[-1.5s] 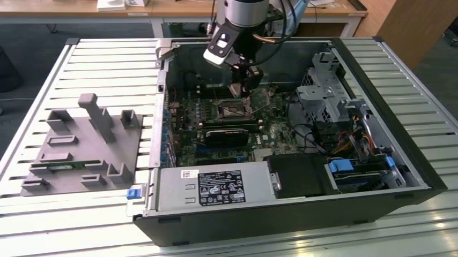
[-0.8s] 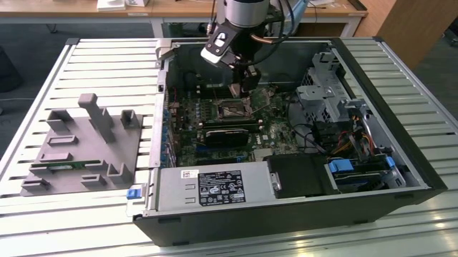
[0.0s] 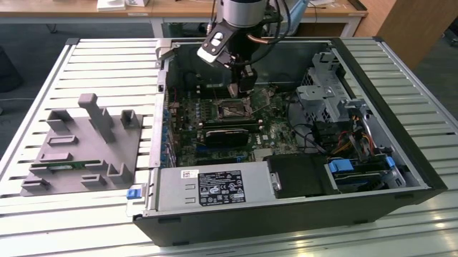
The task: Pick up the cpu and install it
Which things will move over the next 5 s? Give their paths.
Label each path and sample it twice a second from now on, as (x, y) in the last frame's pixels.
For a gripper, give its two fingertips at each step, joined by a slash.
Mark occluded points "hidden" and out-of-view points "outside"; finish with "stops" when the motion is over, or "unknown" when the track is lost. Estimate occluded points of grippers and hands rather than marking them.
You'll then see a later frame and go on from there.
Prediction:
silver square CPU: (237, 89) (236, 90) (235, 91) (235, 92) (235, 94) (235, 96) (234, 98) (234, 100) (233, 101) stops
gripper: (243, 109)/(237, 96) (241, 109)/(236, 96) (241, 110)/(236, 97) (240, 112)/(236, 99) (240, 114)/(236, 101) (238, 115)/(235, 102) (237, 117)/(234, 104) (237, 119)/(234, 106) (237, 120)/(234, 107) stops

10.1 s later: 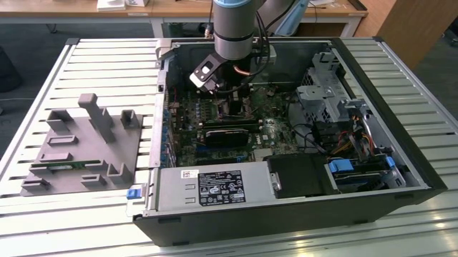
gripper: (236, 127)/(233, 112) (236, 126)/(233, 112) (236, 125)/(233, 110) (235, 122)/(233, 112) (235, 119)/(234, 115) (234, 117)/(234, 117) (234, 117)/(234, 116) (234, 116)/(234, 116) (234, 114)/(234, 114) stops

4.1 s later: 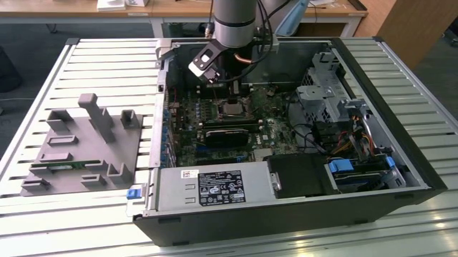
gripper: (235, 114)/(234, 114) (235, 113)/(235, 113) (235, 111)/(235, 111) (235, 106)/(235, 106) (235, 102)/(235, 102) (235, 103)/(235, 103) (238, 104)/(237, 103) (243, 103)/(243, 103) (245, 103)/(245, 103) (246, 103)/(246, 103) (249, 103)/(249, 102)

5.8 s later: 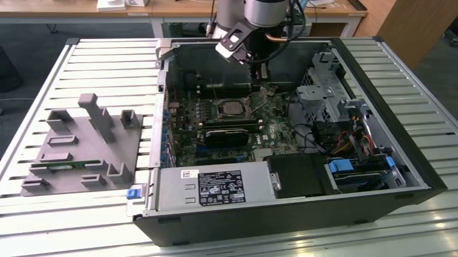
gripper: (257, 101)/(257, 101) (261, 101)/(261, 101) (264, 101)/(264, 100) (267, 100)/(267, 99) (270, 99)/(270, 99) (271, 99)/(271, 99) (272, 99)/(272, 99) stops

